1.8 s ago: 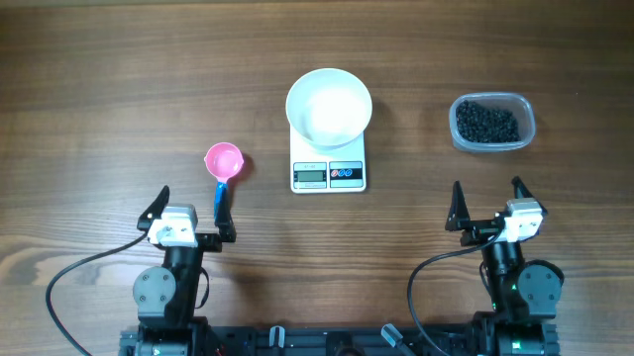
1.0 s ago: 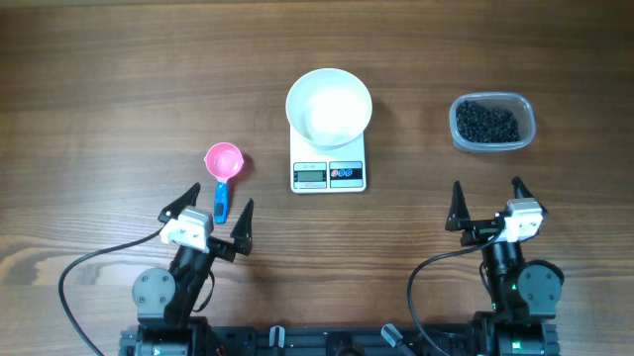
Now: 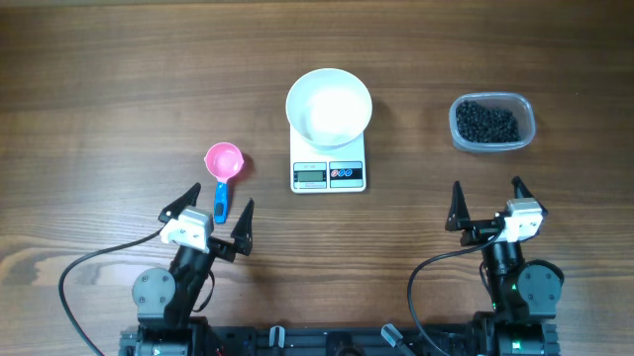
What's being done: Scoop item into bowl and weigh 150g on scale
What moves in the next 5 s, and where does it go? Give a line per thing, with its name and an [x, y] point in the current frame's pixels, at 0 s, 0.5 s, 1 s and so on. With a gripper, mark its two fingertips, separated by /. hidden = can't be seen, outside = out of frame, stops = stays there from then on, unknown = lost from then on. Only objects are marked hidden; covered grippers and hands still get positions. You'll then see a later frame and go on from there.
left gripper: [198, 183]/[252, 199] [196, 177]/[252, 198] [192, 171]/[252, 198] [200, 165]/[243, 189] [219, 159]/[229, 174] [228, 161]/[224, 172] [230, 168]/[225, 177] [236, 173]/[227, 182] [241, 177]/[230, 183] [237, 182]/[229, 184] [235, 181]/[230, 182]

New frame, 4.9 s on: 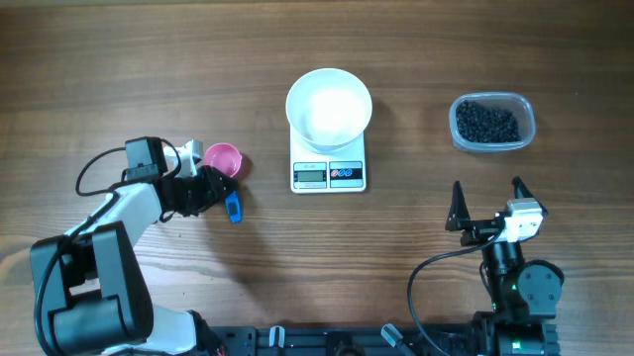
pink scoop with blue handle: [225, 176] [226, 159] [222, 123] [235, 92] [267, 85] [293, 77] [297, 65] [298, 65] [304, 69] stops
left gripper: [234, 184]/[229, 185] [238, 168]/[234, 171] [238, 134]/[235, 138] [253, 105]/[251, 110] [285, 99]/[283, 104] [313, 90]/[311, 95] [319, 76]/[319, 82] [320, 74]/[320, 80] [326, 78]/[326, 83] stops
right gripper: [457, 181]/[516, 177] [457, 181]/[516, 177] [457, 181]/[516, 177] [457, 181]/[517, 172] [459, 181]/[517, 163] [455, 164]/[496, 143] [403, 118]/[412, 111] [354, 122]/[359, 116] [352, 121]/[357, 114] [349, 117]/[355, 110] [345, 113]/[350, 106]

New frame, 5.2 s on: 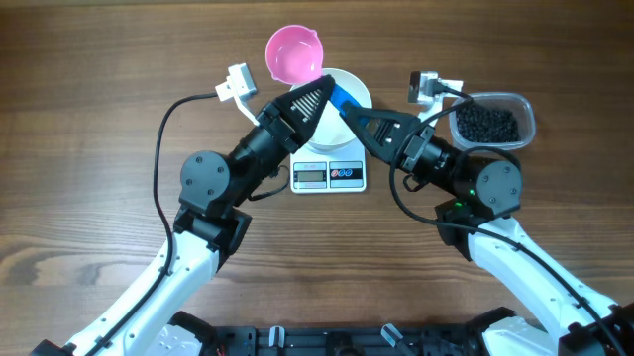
pink scoop with blue handle: [308, 70] [308, 69] [324, 59] [382, 45] [436, 40] [477, 65] [496, 65] stops
left gripper: [332, 77]/[332, 82] [332, 76]/[332, 81] [333, 76]/[332, 85] [327, 97]/[325, 105] [322, 117]/[318, 129] [318, 138]/[316, 170] [345, 164]/[339, 184] [342, 162]/[336, 186] [346, 166]/[340, 188] [350, 171]/[344, 189] [355, 175]/[349, 191]
right gripper: [343, 112]/[348, 104] [343, 110]/[347, 104] [355, 101]/[360, 95] [402, 83]/[409, 78] [445, 73]/[454, 68] [475, 93]/[485, 88] [490, 89]/[500, 86] stops

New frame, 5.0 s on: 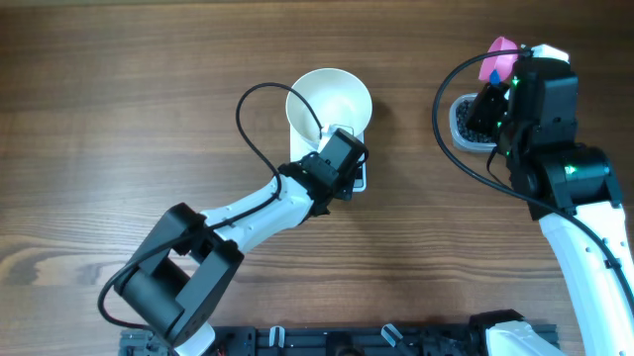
pink scoop with blue handle: [497, 67] [497, 67] [497, 67] [496, 70] [497, 70] [507, 85] [511, 90] [528, 72] [520, 38] [512, 8] [513, 1]
left gripper: [355, 175]/[349, 191] [355, 175]/[349, 191] [355, 175]/[349, 191] [357, 174]/[351, 190] [355, 170]/[348, 196] [289, 169]/[288, 203] [264, 165]/[267, 204] [266, 158]/[272, 198] [269, 154]/[277, 194] stops
right gripper: [488, 87]/[497, 86] [488, 87]/[497, 86] [488, 87]/[497, 86] [487, 89]/[496, 88] [487, 89]/[496, 88] [500, 98]/[509, 97] [506, 101]/[515, 100] [518, 89]/[528, 88] [514, 63]/[525, 62] [512, 34]/[523, 33] [512, 26]/[523, 25]

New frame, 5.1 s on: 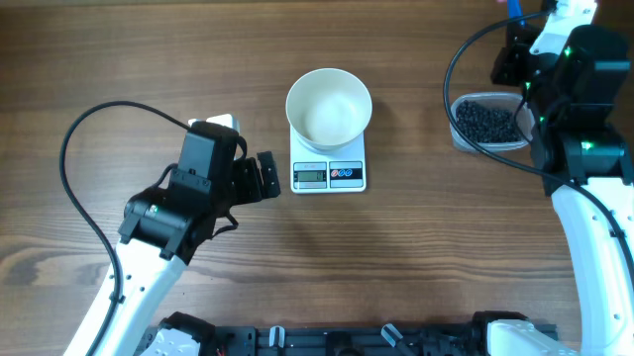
pink scoop with blue handle: [513, 1] [515, 0] [506, 0] [504, 1] [506, 0] [507, 0] [507, 1] [506, 2] [513, 2] [522, 4] [527, 12]
left gripper: [269, 153]/[277, 194] [279, 151]/[283, 191] [303, 156]/[299, 195] [321, 166]/[311, 205] [322, 162]/[312, 202] [324, 159]/[313, 198] stops
right gripper: [512, 26]/[523, 25] [513, 16]/[524, 15] [506, 21]/[517, 19] [504, 25]/[515, 23] [506, 25]/[517, 23] [507, 25]/[518, 23] [508, 26]/[518, 24] [506, 27]/[517, 25] [513, 28]/[524, 26] [520, 31]/[531, 30] [523, 46]/[534, 45]

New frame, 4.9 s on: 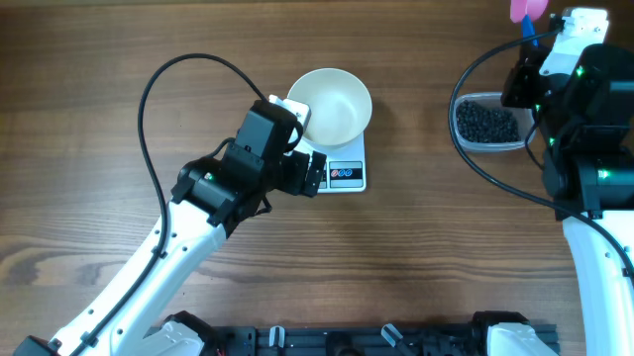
pink scoop with blue handle: [528, 12] [521, 15] [512, 33] [513, 59] [514, 85] [515, 112] [519, 114] [508, 115] [504, 116] [500, 118] [496, 120]
right gripper: [525, 46]/[536, 45] [516, 44]/[527, 44] [510, 62]/[520, 61] [516, 83]/[523, 80] [522, 104]/[527, 100] [528, 125]/[530, 119] [530, 126]/[532, 120] [517, 128]/[519, 121] [512, 128]/[514, 122] [508, 132]/[511, 125] [505, 135]/[509, 129]

